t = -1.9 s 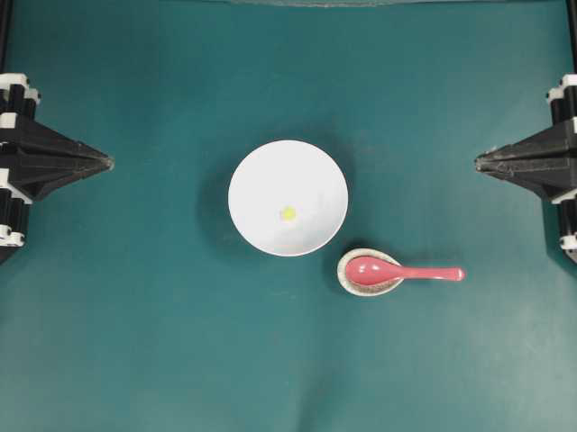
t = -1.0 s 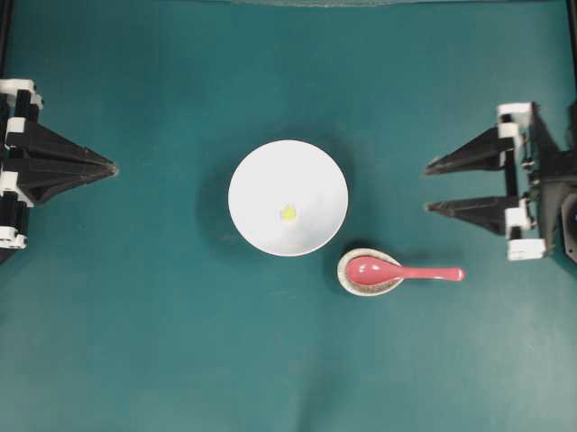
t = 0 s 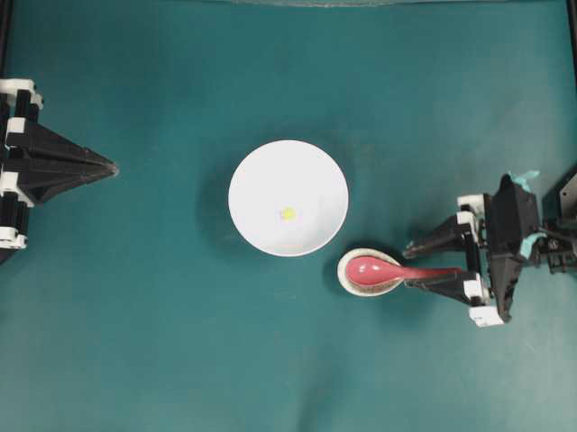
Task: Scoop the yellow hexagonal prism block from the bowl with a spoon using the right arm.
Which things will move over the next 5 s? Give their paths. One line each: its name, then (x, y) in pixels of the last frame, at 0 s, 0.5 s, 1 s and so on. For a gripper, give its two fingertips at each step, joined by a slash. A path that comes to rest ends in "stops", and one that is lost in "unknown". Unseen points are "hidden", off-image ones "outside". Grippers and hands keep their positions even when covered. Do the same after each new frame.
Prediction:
red spoon: (403, 272) (403, 272) (403, 272) (403, 272) (403, 272) (402, 274) (402, 275) (390, 268) (355, 226) (333, 202) (332, 198)
robot's right gripper: (415, 292)/(411, 242) (421, 294)/(419, 245) (422, 293)/(420, 244) (421, 292)/(419, 245) (419, 291)/(416, 248) (419, 288)/(416, 256) (420, 290)/(417, 257) (413, 294)/(406, 257) (372, 242)/(370, 206) (353, 213)/(357, 181) (345, 209)/(353, 181)

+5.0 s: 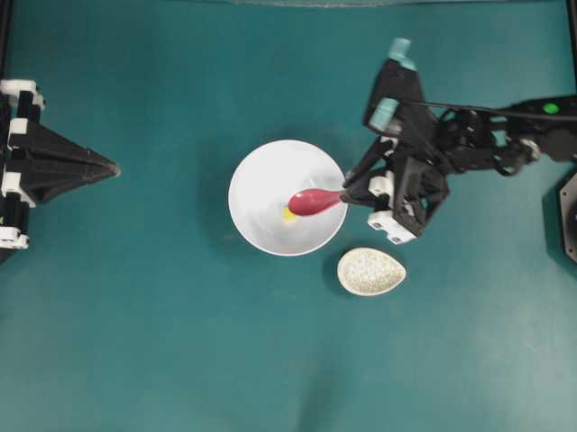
red spoon: (332, 198) (334, 197) (334, 196) (332, 200) (320, 204) (306, 203) (294, 199) (293, 192) (309, 183) (346, 195) (335, 195)
yellow hexagonal block: (288, 213) (288, 213) (288, 213) (288, 213) (280, 210) (267, 203) hidden hidden (276, 200) stops
robot's right gripper: (346, 209)/(353, 181) (339, 212)/(346, 183) (350, 208)/(357, 179) (341, 212)/(348, 183) (335, 221)/(341, 192) (312, 216)/(318, 187) (300, 210)/(306, 180) (287, 202)/(293, 172) (318, 192)/(323, 159) (353, 203)/(357, 170) (338, 202)/(344, 172)

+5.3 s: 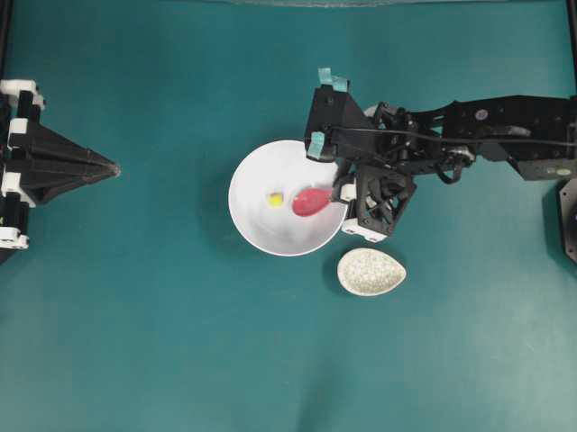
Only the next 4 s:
red spoon: (328, 195) (308, 191) (292, 187) (287, 185) (288, 182) (293, 170) (308, 150) (337, 141) (346, 139)
yellow hexagonal block: (276, 200) (263, 197) (251, 194) (247, 193) (248, 191) (249, 178) (261, 152) (289, 140) (296, 138)
robot's right gripper: (333, 205)/(339, 175) (313, 203)/(319, 174) (289, 195)/(295, 165) (287, 194)/(294, 164) (287, 192)/(293, 162) (294, 187)/(301, 155) (319, 163)/(325, 130) (362, 156)/(366, 119) (363, 155)/(367, 119)

